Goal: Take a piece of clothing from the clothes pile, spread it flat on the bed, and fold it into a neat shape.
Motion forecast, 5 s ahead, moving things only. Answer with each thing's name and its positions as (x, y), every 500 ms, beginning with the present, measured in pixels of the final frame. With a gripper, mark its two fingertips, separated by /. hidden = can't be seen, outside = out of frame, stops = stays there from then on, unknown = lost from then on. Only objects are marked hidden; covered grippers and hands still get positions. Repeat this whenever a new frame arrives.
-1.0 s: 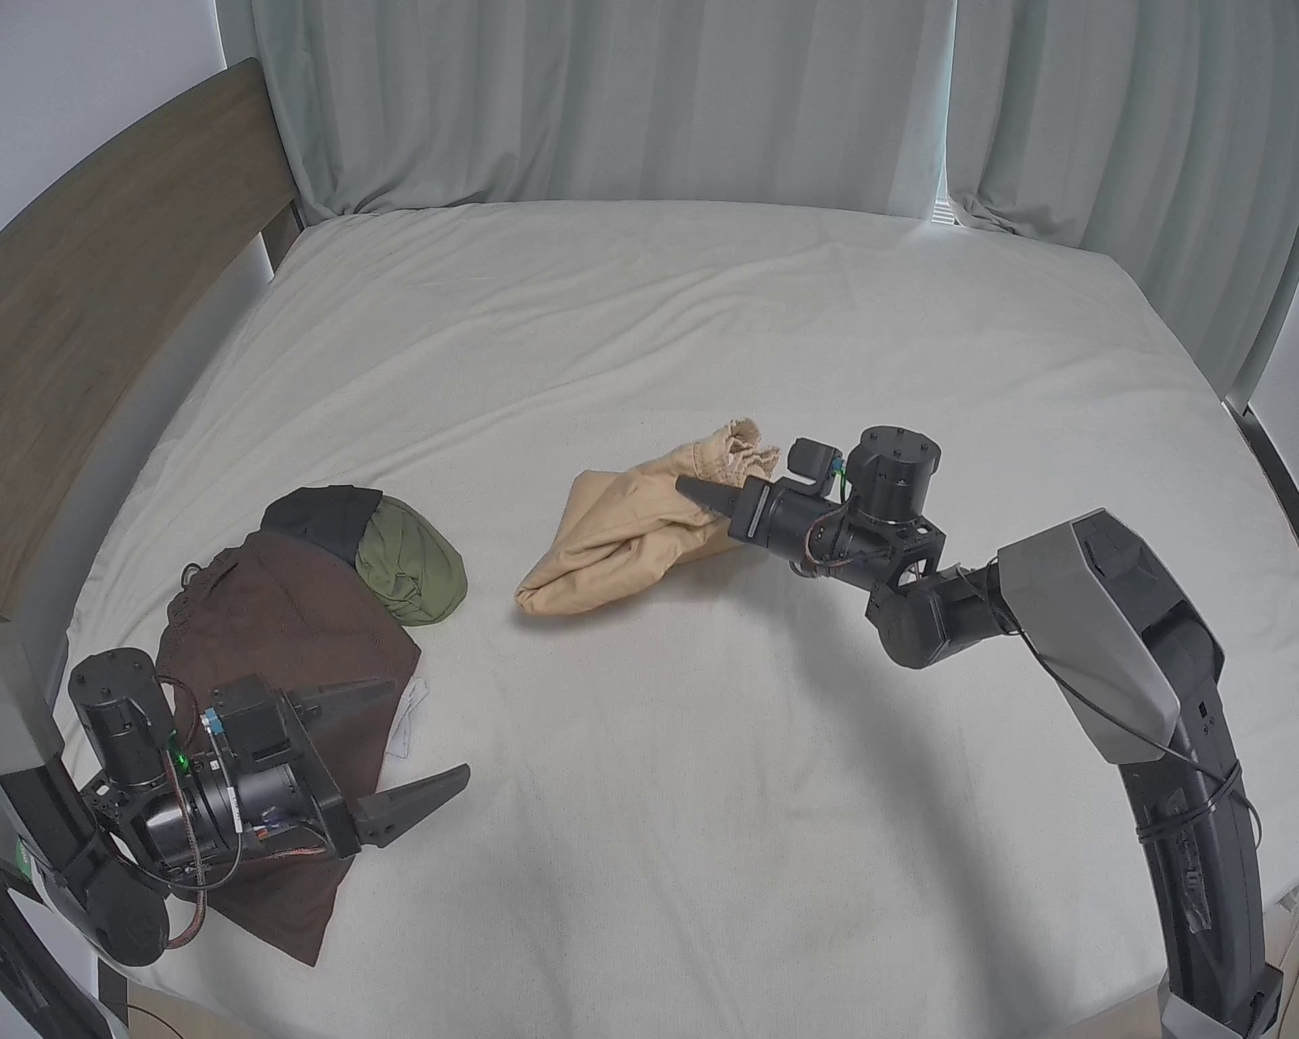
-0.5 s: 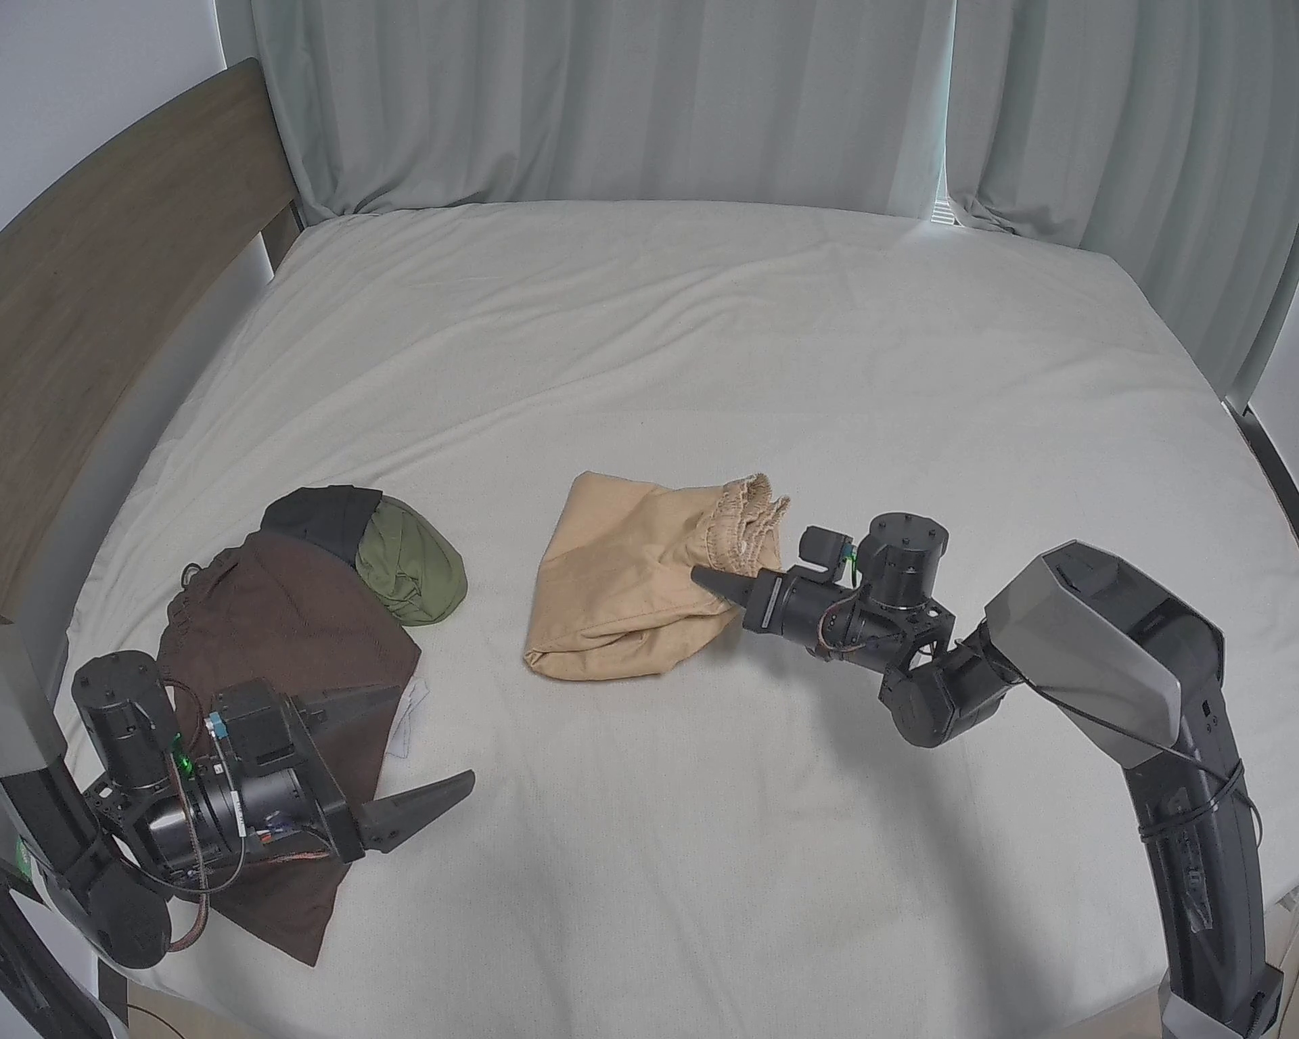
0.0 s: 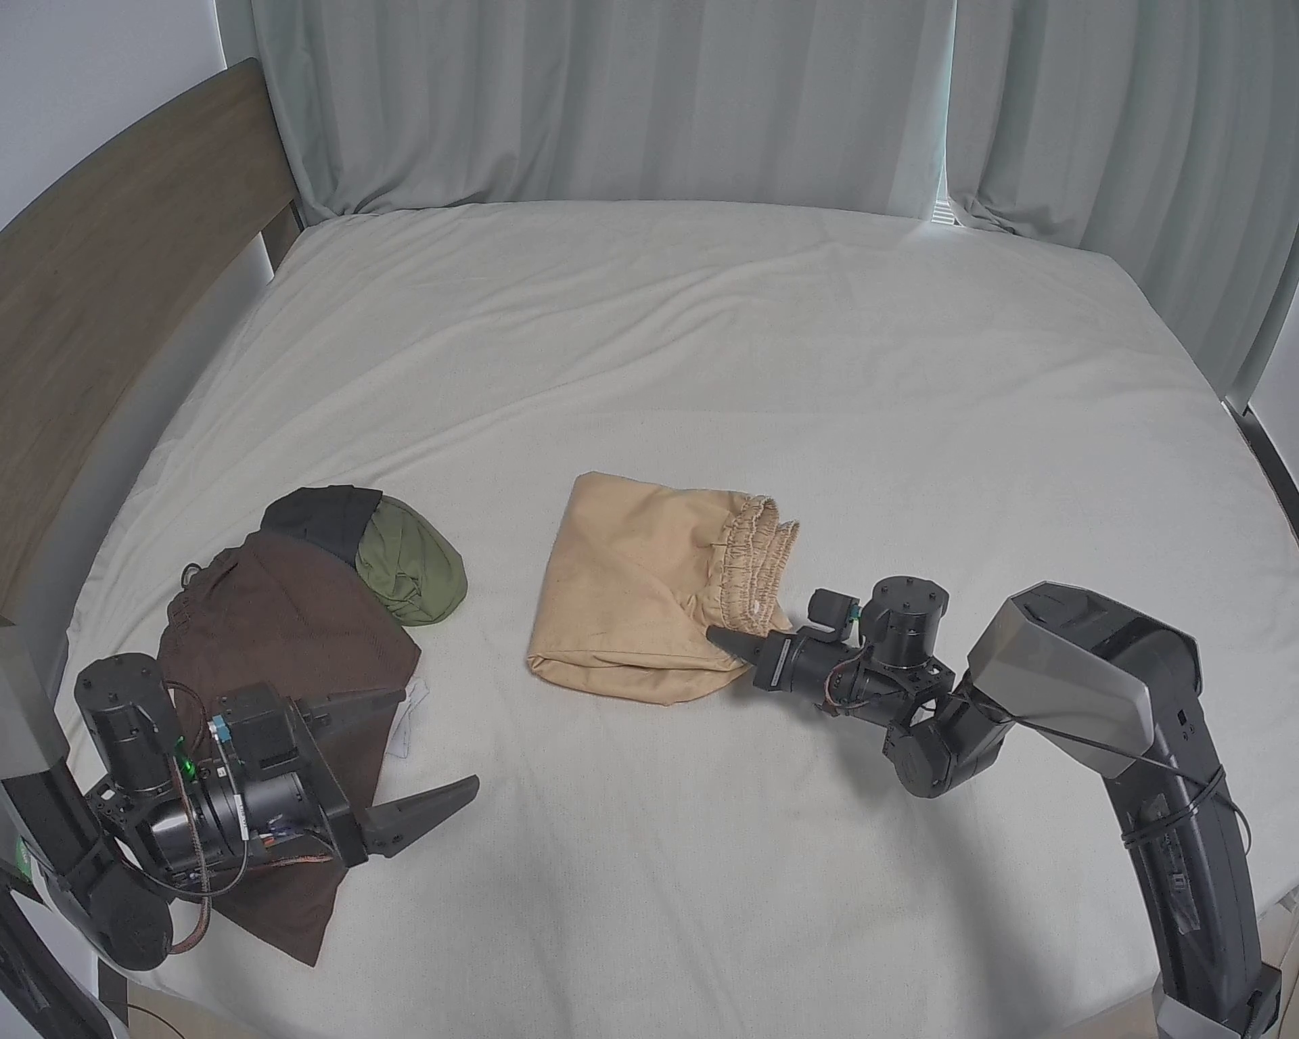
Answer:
robot's left gripper: (404, 697)/(473, 785) (404, 696)/(473, 783) (404, 690)/(473, 778) (406, 689)/(475, 777) (410, 691)/(479, 780) (412, 697)/(482, 787) (414, 697)/(483, 788) (420, 738)/(474, 869) (426, 800)/(464, 971) (287, 706)/(358, 850) (259, 728)/(337, 893)
robot's right gripper: (712, 629)/(719, 629) (702, 637)/(744, 638) (708, 725)/(762, 711) (670, 604)/(723, 596) (689, 558)/(737, 561) (712, 615)/(759, 614) (726, 605)/(777, 596) (874, 667)/(936, 601) (1062, 628)/(1125, 551) (1150, 708)/(1211, 603) (1226, 765)/(1284, 638)

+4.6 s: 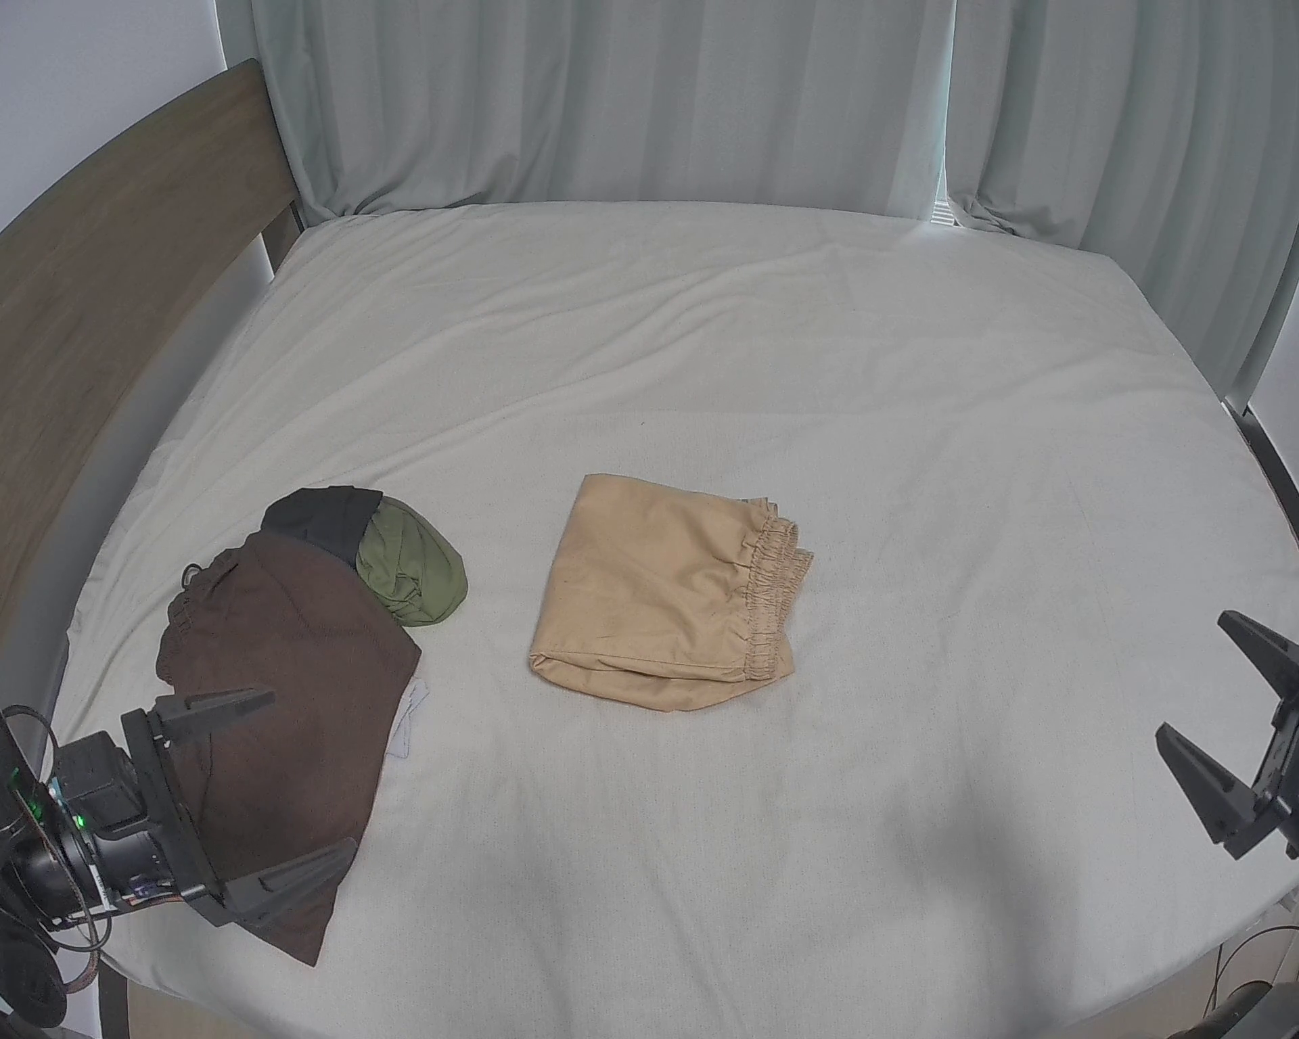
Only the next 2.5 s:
robot's left gripper: (273, 699)/(347, 844) (261, 752)/(339, 922) (245, 827)/(330, 1014) (228, 907)/outside (183, 943)/outside (57, 869)/(149, 920)
robot's right gripper: (1165, 727)/(1225, 617) (1223, 792)/(1283, 663) (1226, 873)/(1295, 740) (1201, 939)/(1279, 810) (1224, 873)/(1297, 807) (1223, 870)/(1291, 822)

